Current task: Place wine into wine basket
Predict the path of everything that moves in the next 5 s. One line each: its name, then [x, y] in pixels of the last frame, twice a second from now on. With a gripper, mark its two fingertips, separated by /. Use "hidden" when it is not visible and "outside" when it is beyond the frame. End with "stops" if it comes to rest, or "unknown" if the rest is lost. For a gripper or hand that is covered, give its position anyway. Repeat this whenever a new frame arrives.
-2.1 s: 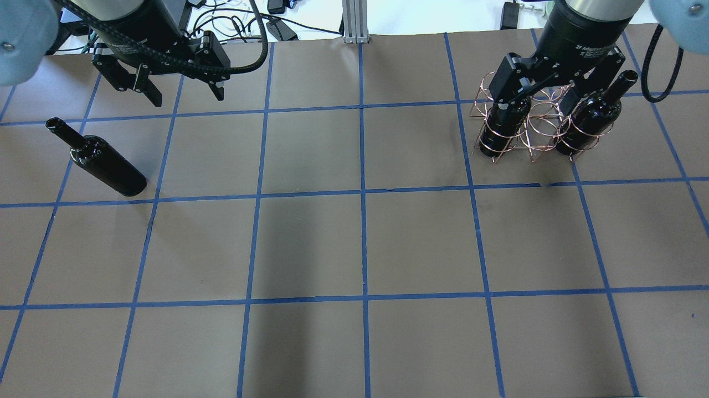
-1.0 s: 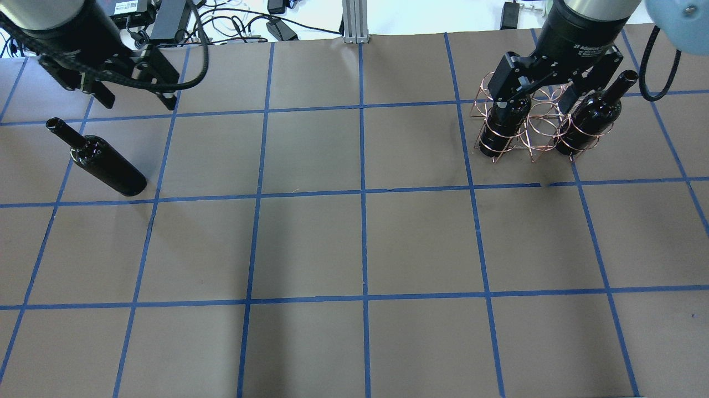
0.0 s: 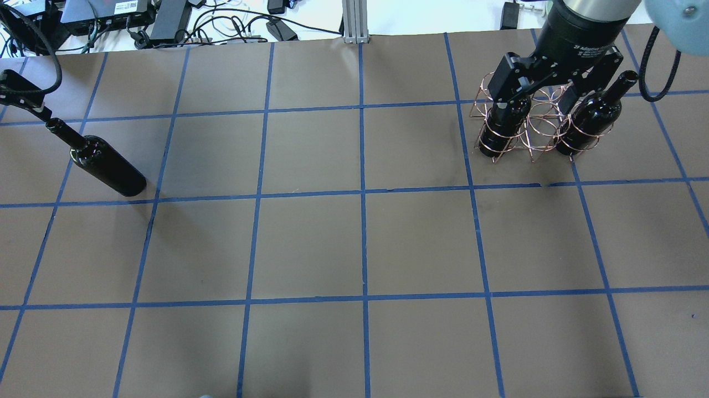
dark wine bottle: [104, 161] [104, 161] [104, 161] [104, 161] [104, 161] [104, 161] [102, 160] [132, 161] [168, 162] [214, 175] [281, 211]
robot's left gripper: [4, 116]/[52, 116] [31, 122]/[74, 120] [52, 123]/[89, 122] [53, 126]/[88, 125] [53, 133]/[83, 132] [58, 137]/[78, 137] [60, 137]/[77, 136] [57, 129]/[73, 129] [88, 124]/[106, 121] [184, 152]/[203, 147] [263, 194]/[281, 186]
robot's right gripper: [503, 117]/[561, 110] [503, 119]/[561, 112] [503, 120]/[561, 113] [503, 121]/[560, 115] [503, 126]/[560, 120] [504, 128]/[562, 121] [508, 131]/[566, 124] [508, 132]/[566, 125] [508, 135]/[566, 127] stops

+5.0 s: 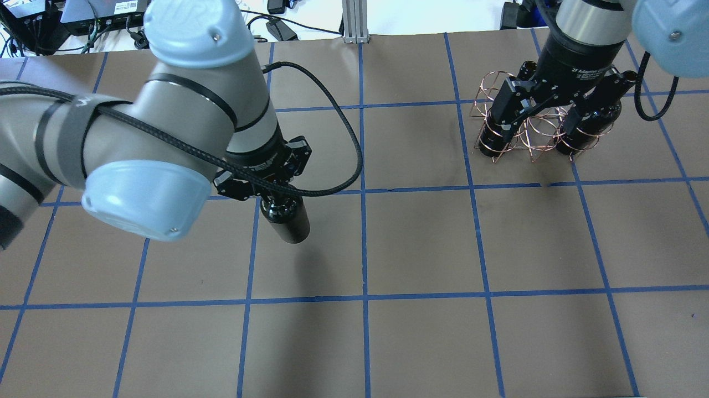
dark wine bottle: [284, 212] [304, 230] [314, 248] [317, 255] [315, 258] stops
robot's left gripper: [266, 196]/[283, 187] [291, 218]/[308, 208] [299, 235]/[316, 224] [301, 238]/[318, 228] [299, 244]/[315, 235] [300, 244]/[316, 234] [302, 240]/[318, 230] [301, 243]/[317, 234] [301, 244]/[317, 235] [299, 245]/[318, 234] [293, 240]/[323, 224]

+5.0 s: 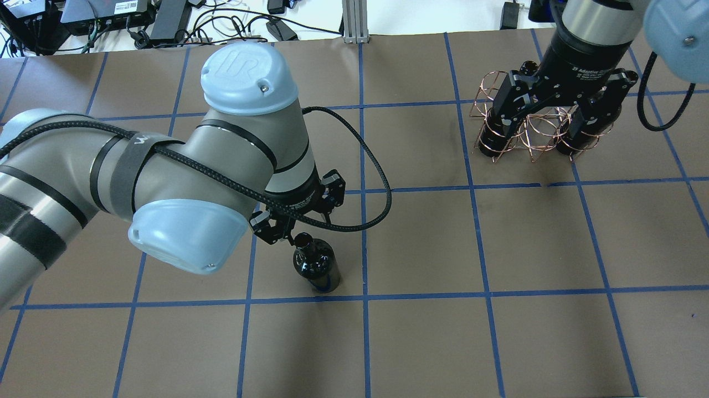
robot's left gripper: [293, 239]/[322, 222] [249, 182]/[298, 164] [171, 127]/[229, 120] [96, 105]/[153, 104] [72, 104]/[130, 104] [52, 105]/[112, 105] [32, 107]/[93, 107] [23, 111]/[84, 110] stops
robot's right gripper: [509, 134]/[570, 133] [508, 136]/[569, 135] [509, 136]/[569, 135] [508, 136]/[569, 136] [502, 136]/[564, 133] [416, 149]/[478, 141] [317, 181]/[378, 173] [284, 207]/[341, 195] [289, 226]/[344, 213] [290, 233]/[343, 221] [291, 238]/[341, 227]

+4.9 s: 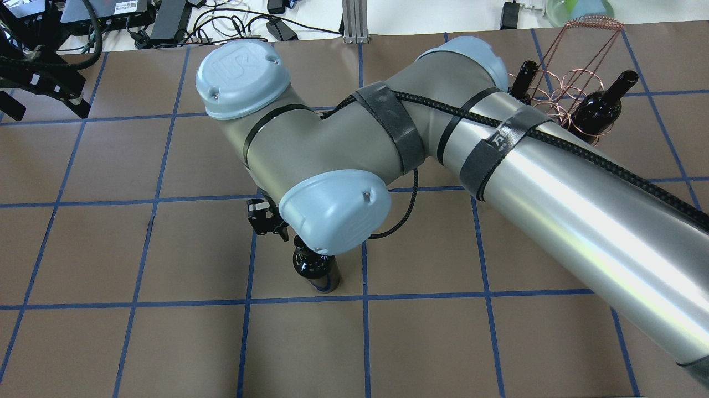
dark wine bottle: [316, 262] [316, 262] [316, 262] [316, 262] [315, 262] [311, 264] [311, 261] [356, 220] [418, 175] [530, 143] [602, 117]
robot's left gripper: [25, 115]/[85, 113] [25, 115]/[85, 113] [25, 115]/[85, 113] [25, 116]/[85, 114] [25, 116]/[85, 114] [26, 116]/[86, 114] [26, 116]/[86, 114] [28, 116]/[88, 114] [34, 116]/[93, 114] [44, 116]/[103, 114] [101, 112]/[162, 107]
robot's right gripper: [291, 236]/[342, 225] [290, 243]/[339, 232] [292, 251]/[335, 241] [297, 256]/[329, 249] [295, 256]/[327, 248] [300, 256]/[317, 252] [300, 250]/[318, 246] [330, 206]/[349, 201] [423, 152]/[442, 145] [547, 112]/[565, 103] [640, 89]/[656, 78]

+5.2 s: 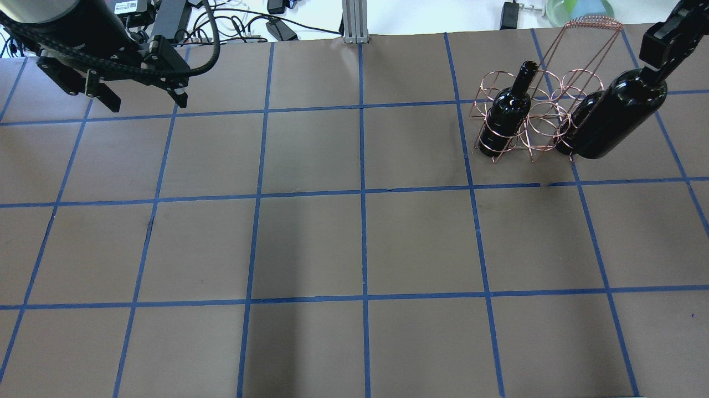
dark wine bottle: [622, 109] [606, 102] [591, 94] [580, 89] [576, 88] [571, 86] [568, 90] [564, 96] [559, 102] [557, 105] [555, 111]
robot's left gripper: [120, 107]/[181, 103] [144, 103]/[207, 105] [154, 103]/[215, 105] [156, 103]/[216, 105] [155, 103]/[215, 104] [155, 105]/[215, 106] [157, 106]/[217, 107] stops
robot's right gripper: [649, 77]/[666, 66] [629, 66]/[644, 55] [611, 65]/[624, 54] [604, 55]/[617, 45] [597, 54]/[610, 44] [593, 57]/[605, 47] [589, 61]/[602, 51] [585, 67]/[597, 57] [578, 73]/[589, 64] [574, 77]/[585, 68] [572, 83]/[583, 74]

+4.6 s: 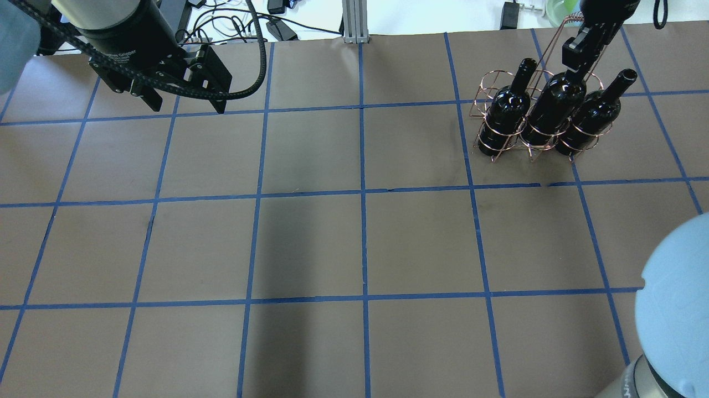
dark wine bottle: [556, 105] [554, 112] [552, 120] [554, 121] [567, 105] [575, 95] stops
copper wire wine basket: [542, 104] [542, 106] [542, 108] [544, 106] [555, 91] [562, 82] stops
dark wine bottle: [505, 113] [506, 114] [507, 117] [510, 119] [525, 105] [535, 96] stops
dark wine bottle: [593, 116] [594, 118] [595, 120] [599, 114] [610, 93] [616, 82] stops
robot's right gripper: [573, 77]/[584, 68] [572, 84]/[582, 76] [570, 96]/[581, 87] [569, 98]/[581, 89] [566, 93]/[598, 67] [570, 88]/[604, 61] [570, 84]/[608, 57] [568, 69]/[620, 51] [534, 65]/[596, 60] [512, 77]/[575, 78] [505, 93]/[568, 94]

